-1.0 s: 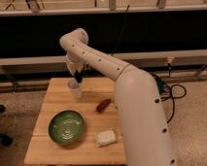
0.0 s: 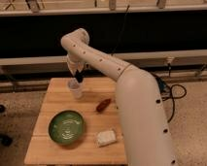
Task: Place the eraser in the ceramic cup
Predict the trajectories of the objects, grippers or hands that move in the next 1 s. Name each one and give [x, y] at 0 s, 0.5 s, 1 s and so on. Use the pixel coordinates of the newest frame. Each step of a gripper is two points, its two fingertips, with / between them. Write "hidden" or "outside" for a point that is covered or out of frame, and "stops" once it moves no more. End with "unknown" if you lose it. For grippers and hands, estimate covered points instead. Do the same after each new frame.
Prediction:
black eraser: [79, 76] [76, 78] [76, 79]
robot's right gripper: [77, 75]/[75, 77] [79, 75]/[69, 81] [82, 74]/[65, 83]

